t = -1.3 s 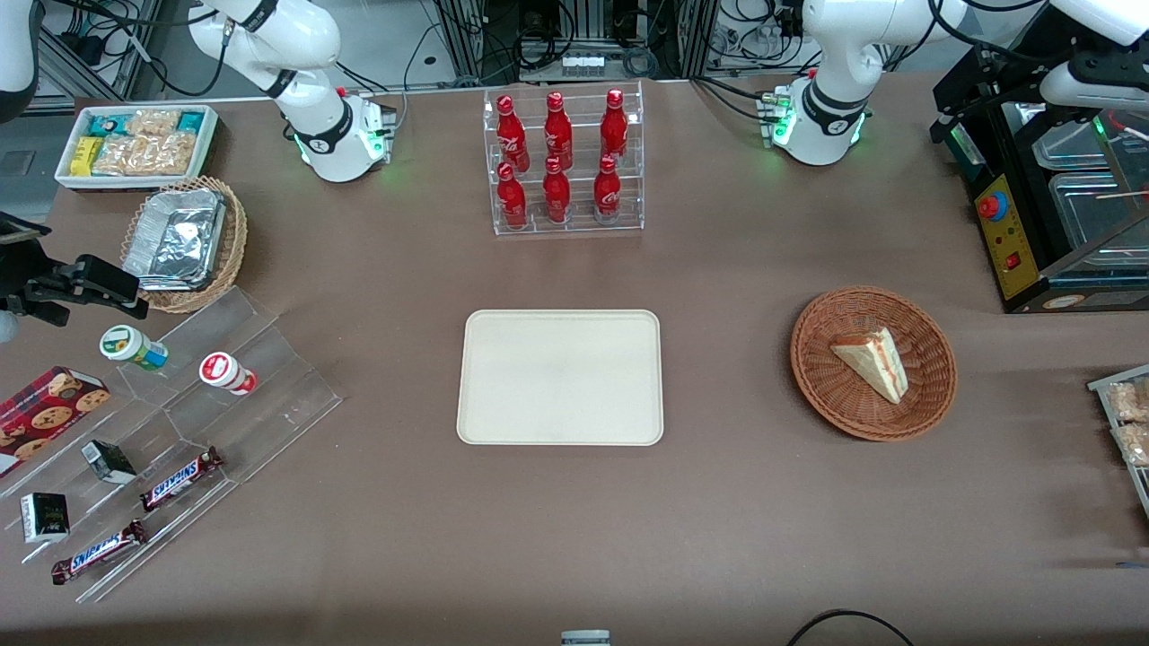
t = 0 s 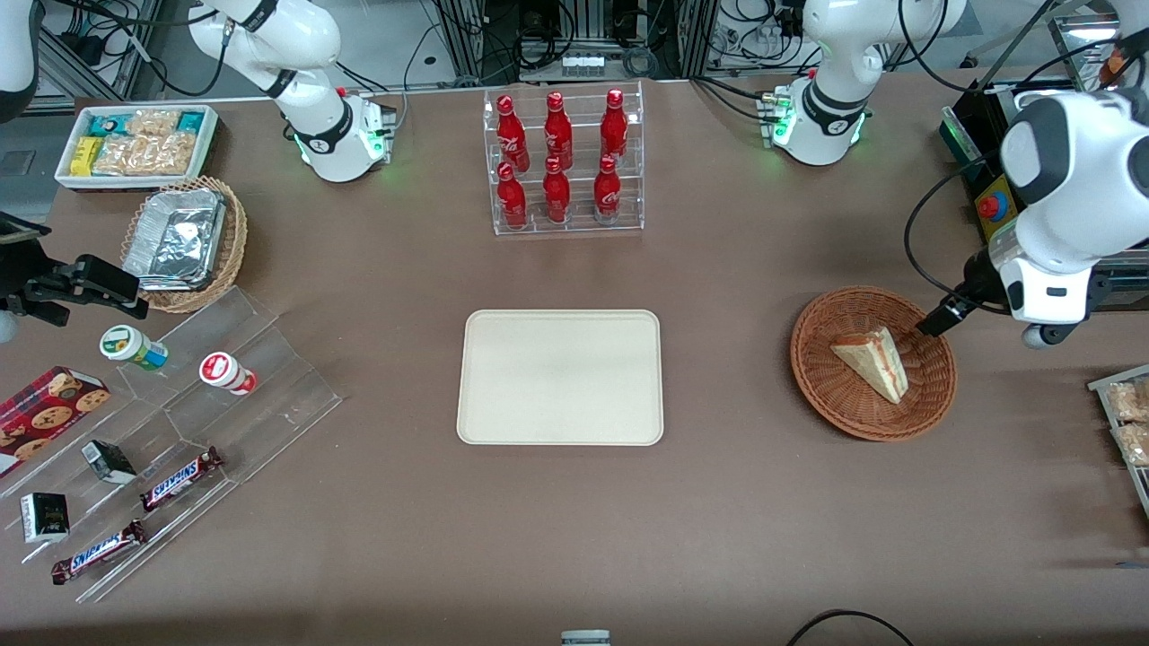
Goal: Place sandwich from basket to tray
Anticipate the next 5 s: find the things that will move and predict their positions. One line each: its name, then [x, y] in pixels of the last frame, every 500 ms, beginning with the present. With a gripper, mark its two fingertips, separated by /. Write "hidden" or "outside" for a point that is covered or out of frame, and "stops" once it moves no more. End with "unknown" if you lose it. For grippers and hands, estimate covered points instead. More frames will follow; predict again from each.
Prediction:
triangular sandwich: [874, 362] [874, 364] [874, 368] [874, 372] [883, 363] [880, 326] [804, 302] [698, 323] [625, 351] [608, 376] [603, 386]
gripper: [923, 328]/[959, 293] [890, 351]/[916, 315] [855, 363]/[881, 330] [854, 368]/[876, 339] [874, 354]/[881, 346] [879, 300]/[887, 294] [801, 260]/[810, 257] [674, 272]/[684, 272] [624, 312]/[632, 312] [606, 347]/[614, 347] [605, 356]/[613, 356]

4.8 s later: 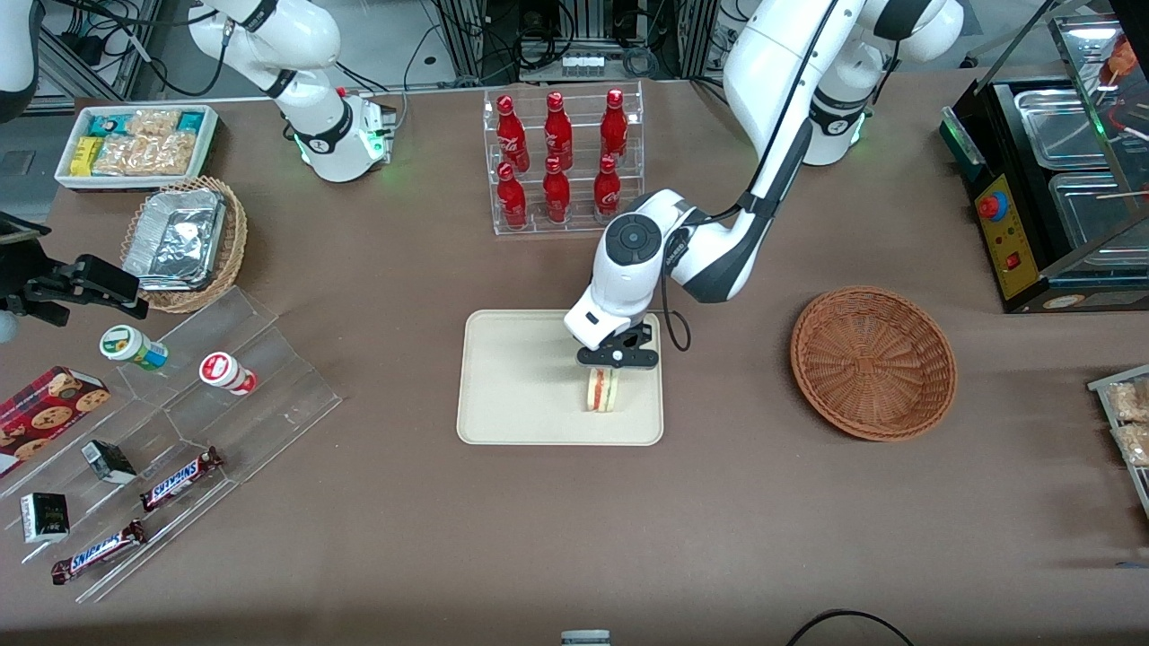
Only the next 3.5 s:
gripper: [604, 353]/[611, 353] [605, 360]/[625, 361] [585, 356]/[635, 357] [611, 293]/[672, 290] [686, 238]/[755, 236] [795, 198]/[872, 200] [879, 193]/[958, 194] [924, 202]/[1002, 199]

